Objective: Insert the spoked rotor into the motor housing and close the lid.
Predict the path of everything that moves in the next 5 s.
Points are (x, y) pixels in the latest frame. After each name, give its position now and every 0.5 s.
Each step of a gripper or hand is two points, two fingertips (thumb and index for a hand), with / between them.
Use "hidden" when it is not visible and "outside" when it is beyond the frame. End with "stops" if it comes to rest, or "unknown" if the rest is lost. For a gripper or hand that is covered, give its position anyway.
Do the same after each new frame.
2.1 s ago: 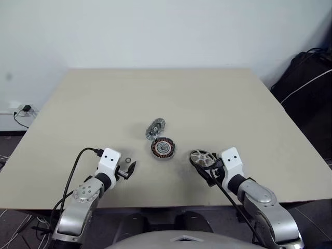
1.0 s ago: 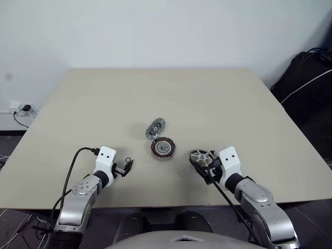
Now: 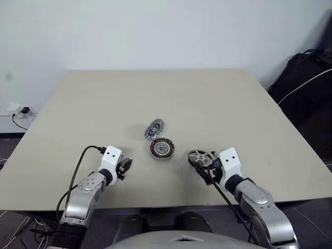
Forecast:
small metal ring: (128, 160) (142, 156) (159, 152) (164, 148) (164, 148) (164, 148) (164, 148) hidden hidden hidden hidden
left gripper: (125, 159)/(132, 159) (140, 154)/(144, 156) (157, 150)/(161, 152) (163, 146)/(168, 148) (163, 146)/(168, 148) (158, 145)/(161, 147) (153, 146)/(156, 147) (150, 151)/(152, 153) (147, 157)/(149, 158) stops
right gripper: (191, 161)/(211, 152) (191, 161)/(210, 151) (190, 161)/(209, 150) (190, 161)/(209, 150) (190, 160)/(209, 149) (187, 154)/(198, 148) (182, 149)/(187, 146) (173, 148)/(177, 145) (164, 147)/(167, 144) (159, 147)/(162, 144) (156, 147)/(160, 144)

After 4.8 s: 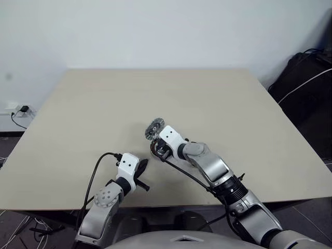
right gripper: (158, 147)/(161, 145) (155, 146)/(158, 144) (162, 144)/(164, 142) (160, 146)/(163, 144) (159, 147)/(162, 145) (159, 148)/(162, 145) (159, 147)/(162, 145) (160, 147)/(163, 144) (170, 149)/(173, 147) (195, 156)/(197, 153) (211, 158)/(211, 154)

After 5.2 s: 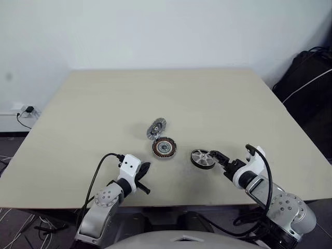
spoked rotor: (203, 159) (202, 159) (203, 160) (191, 156) (176, 151) (161, 146) (163, 146) (165, 147) stops
right gripper: (211, 157)/(210, 152) (209, 161)/(206, 155) (212, 165)/(211, 162) (200, 160)/(199, 157) (185, 154)/(184, 151) (170, 148)/(169, 145) (170, 147)/(168, 143) (170, 146)/(168, 140) (170, 145)/(167, 136) (176, 133)/(175, 129) (169, 142)/(173, 136)

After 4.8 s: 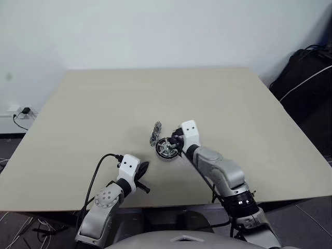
spoked rotor: (168, 148) (168, 148) (168, 148) (169, 148) (169, 148) (172, 147) (170, 155) (170, 158) (172, 159) (172, 158) (174, 157)
motor housing with copper coils: (168, 150) (168, 150) (168, 150) (169, 149) (169, 149) (172, 148) (170, 156) (170, 159) (172, 160) (172, 160) (173, 158)
round grey metal lid: (156, 134) (156, 134) (157, 133) (158, 133) (158, 133) (167, 130) (169, 135) (171, 137) (173, 138) (173, 138) (180, 138)
right gripper: (169, 141)/(173, 135) (169, 143)/(172, 137) (173, 152)/(174, 141) (172, 157)/(173, 141) (172, 156)/(173, 143) (174, 154)/(175, 144) (168, 162)/(174, 152) (172, 167)/(175, 154) (178, 171)/(177, 153) (179, 169)/(177, 153) (180, 165)/(178, 153)

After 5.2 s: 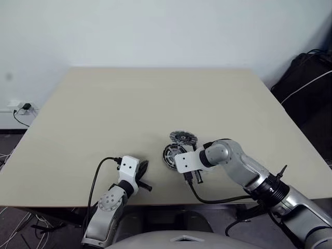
spoked rotor: (175, 156) (173, 159) (171, 157) (168, 157) (168, 157) (169, 160) (167, 158) (167, 158) stops
motor housing with copper coils: (174, 157) (173, 161) (171, 158) (168, 159) (168, 159) (169, 161) (167, 159) (167, 160) (168, 159) stops
round grey metal lid: (183, 138) (192, 145) (190, 146) hidden (187, 151) (182, 143) (171, 139) (172, 137) (174, 137) (174, 137) (177, 138)
right gripper: (180, 163)/(179, 153) (171, 166)/(178, 155) (163, 164)/(175, 153) (150, 149)/(160, 144) (160, 121)/(164, 120) (157, 119)/(162, 118) (152, 120)/(157, 118) (162, 153)/(169, 143) (172, 172)/(173, 151) (176, 170)/(175, 151) (176, 167)/(175, 151)
human hand: outside outside outside (290, 208)/(294, 198) (181, 167)/(189, 147) (184, 154)/(183, 140) (175, 147)/(174, 134) (312, 205)/(311, 196) outside outside outside

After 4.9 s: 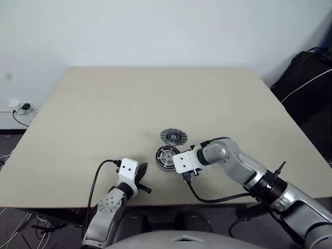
spoked rotor: (168, 158) (172, 151) (174, 155) (172, 156) (172, 156) (172, 156) (172, 156) (172, 156) (172, 156) hidden hidden
motor housing with copper coils: (168, 159) (172, 153) (173, 157) stops
round grey metal lid: (174, 137) (190, 140) (197, 147) (191, 148) (191, 150) (191, 150) (189, 149) (183, 148) (174, 152) (172, 156) (172, 156)
left gripper: (145, 162)/(147, 163) (146, 161)/(148, 162) (146, 160)/(148, 162) (146, 161)/(148, 161) (147, 161)/(149, 162) (150, 158)/(153, 159) (151, 164)/(153, 165) (152, 168)/(154, 169) (152, 164)/(155, 165) (154, 159)/(156, 160) (154, 158)/(156, 159)
right gripper: (175, 169)/(174, 151) (177, 160)/(176, 148) (173, 163)/(176, 151) (155, 163)/(164, 147) (144, 114)/(154, 106) (209, 131)/(219, 115) (196, 147)/(202, 133) (182, 155)/(186, 143) (167, 155)/(172, 143) (165, 156)/(170, 145) (165, 157)/(173, 143)

